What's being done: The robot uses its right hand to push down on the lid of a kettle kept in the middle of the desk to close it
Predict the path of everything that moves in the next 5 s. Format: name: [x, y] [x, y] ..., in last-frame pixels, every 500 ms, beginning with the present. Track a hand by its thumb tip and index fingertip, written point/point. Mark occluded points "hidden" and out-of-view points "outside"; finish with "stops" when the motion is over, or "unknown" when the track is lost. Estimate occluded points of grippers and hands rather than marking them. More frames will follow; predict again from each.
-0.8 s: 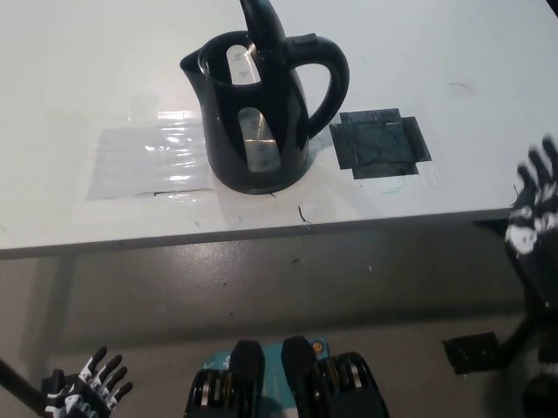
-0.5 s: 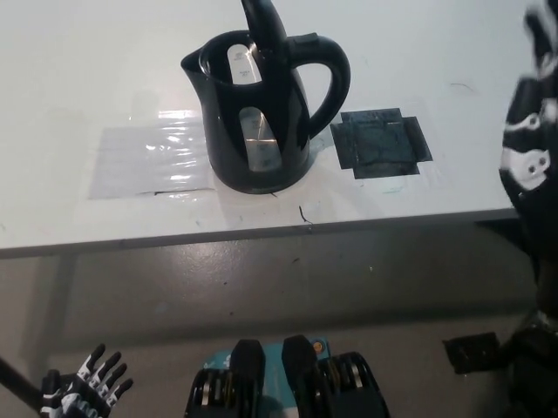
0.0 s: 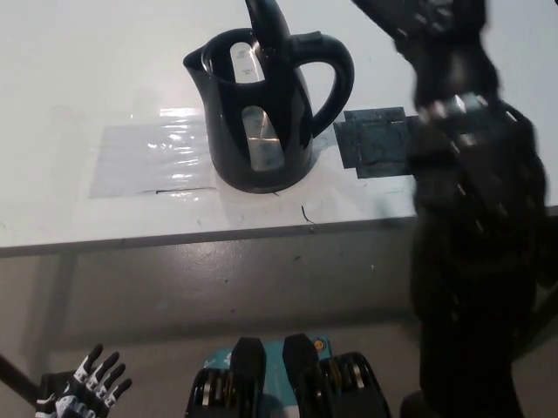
black kettle lid: [266, 16] [263, 15] [263, 15] [245, 32] [230, 47] [228, 53] [232, 57] [234, 56] [237, 53] stops
left robot hand: [48, 376]/[99, 347] [47, 376]/[103, 345] [67, 383]/[111, 343] [62, 393]/[122, 343] [62, 395]/[133, 341] [80, 368]/[138, 334] [76, 364]/[135, 328] [71, 364]/[130, 327] [70, 367]/[129, 330] [69, 368]/[128, 332] [40, 370]/[99, 332]
right robot hand: outside outside outside outside [209, 0]/[244, 0] [198, 0]/[233, 0] [195, 15]/[235, 0] [200, 33]/[244, 0] [240, 62]/[285, 0] [351, 118]/[402, 27] [477, 192]/[516, 111]

